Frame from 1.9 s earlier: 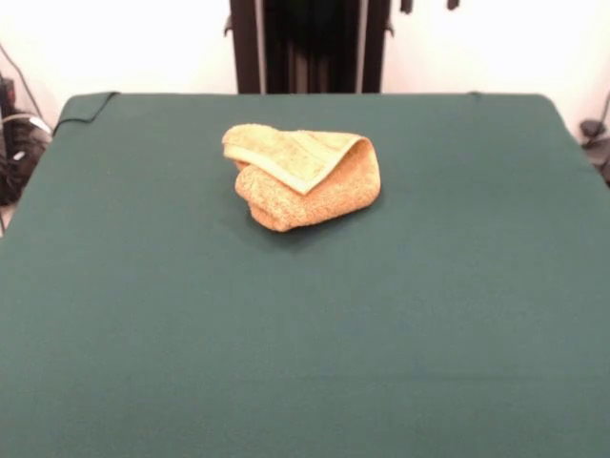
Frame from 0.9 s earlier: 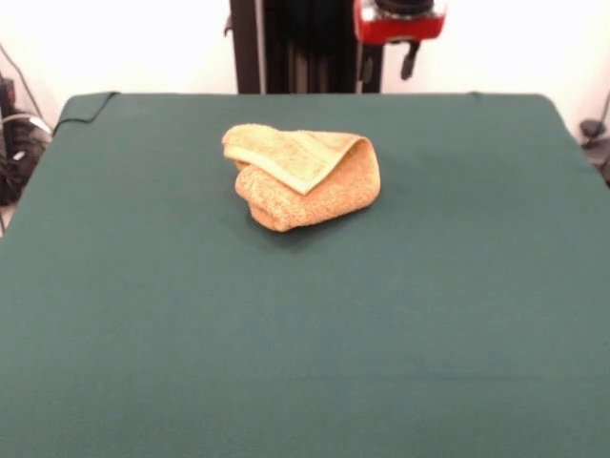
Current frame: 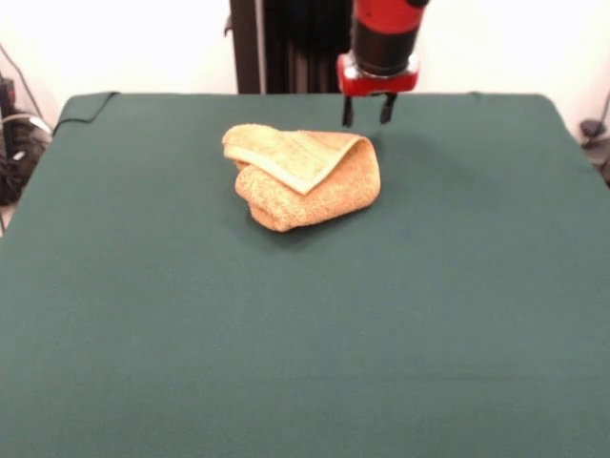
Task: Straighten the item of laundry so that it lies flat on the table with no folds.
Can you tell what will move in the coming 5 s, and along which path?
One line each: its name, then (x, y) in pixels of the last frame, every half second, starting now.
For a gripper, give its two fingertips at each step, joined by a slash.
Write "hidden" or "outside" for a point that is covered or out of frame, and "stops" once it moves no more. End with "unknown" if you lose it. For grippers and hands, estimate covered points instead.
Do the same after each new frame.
red robot gripper with black fingers: (347, 126)/(384, 123) (332, 132)/(369, 129) (315, 119)/(352, 117) (307, 113)/(345, 111) (305, 124)/(343, 123) (301, 137)/(338, 136) (299, 141)/(337, 140) (299, 141)/(337, 140) (297, 125)/(336, 124) (291, 106)/(331, 105) (282, 94)/(325, 93)

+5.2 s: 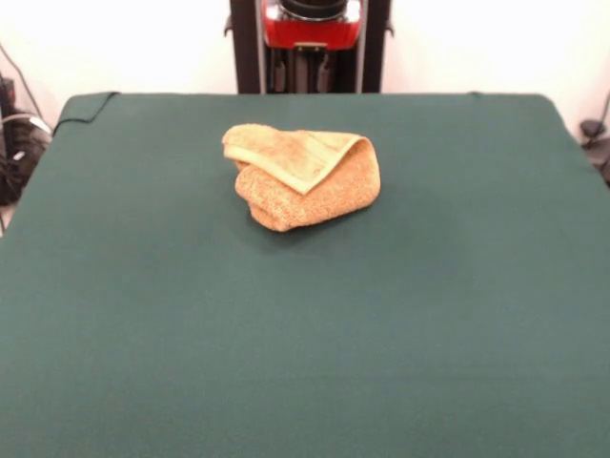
red robot gripper with black fingers: (278, 89)/(323, 89) (278, 108)/(324, 107) (277, 135)/(325, 134) (278, 166)/(325, 164) (284, 186)/(328, 184) (285, 188)/(329, 187) (285, 188)/(329, 187) (285, 189)/(329, 188) (286, 191)/(330, 190) (290, 194)/(325, 192) (297, 197)/(314, 195)

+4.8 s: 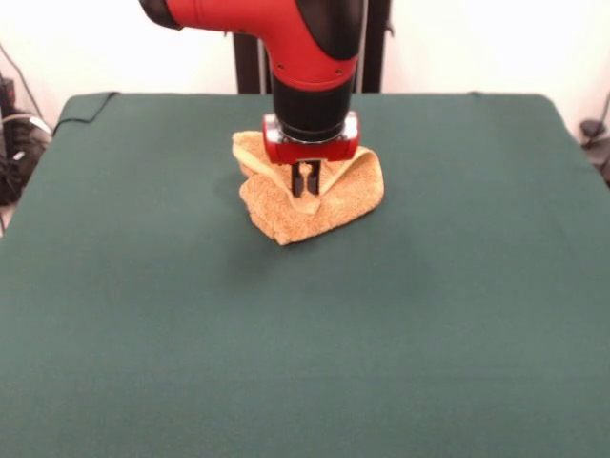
orange towel: (307, 186) (307, 186) (307, 186) (306, 185) (305, 182) (300, 168) (303, 136) (328, 98) (356, 65) (372, 25) (368, 6)
red robot gripper with black fingers: (297, 197)/(314, 195) (297, 197)/(314, 195) (297, 196)/(313, 194) (294, 189)/(311, 187) (284, 170)/(303, 168) (280, 128)/(300, 126) (291, 59)/(313, 57) (309, 10)/(335, 7) outside outside outside

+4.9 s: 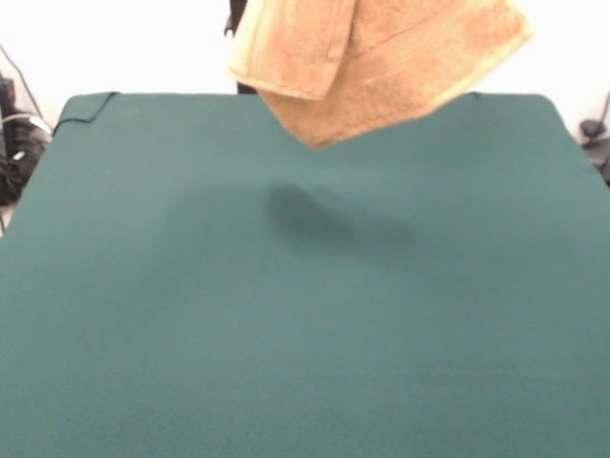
orange towel: (370, 5) (364, 7) (359, 5) (353, 0) (350, 1) (356, 22) (319, 102) (305, 148) (310, 160) stops
red robot gripper with black fingers: outside outside outside outside outside outside outside (288, 29)/(307, 27) (316, 68)/(331, 63) (334, 87)/(346, 81) (328, 85)/(342, 79)

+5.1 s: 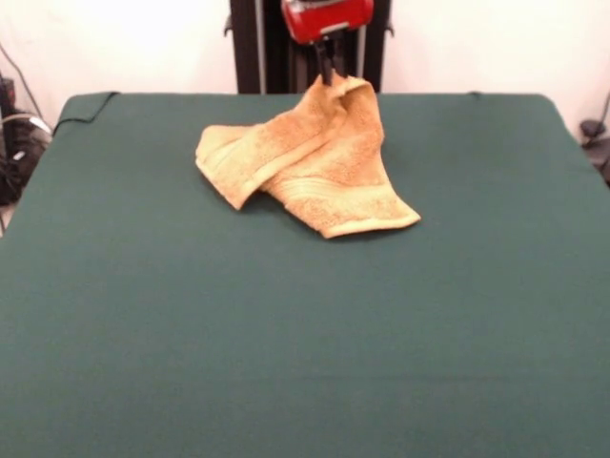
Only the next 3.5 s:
orange towel: (312, 162) (311, 151) (308, 141) (304, 134) (299, 136) (294, 145) (284, 158) (275, 171)
red robot gripper with black fingers: (327, 85)/(341, 78) (315, 52)/(332, 46) (301, 26)/(320, 20) (286, 12)/(307, 7) (275, 20)/(299, 15) (266, 36)/(291, 32) (248, 58)/(272, 54) (237, 82)/(260, 77)

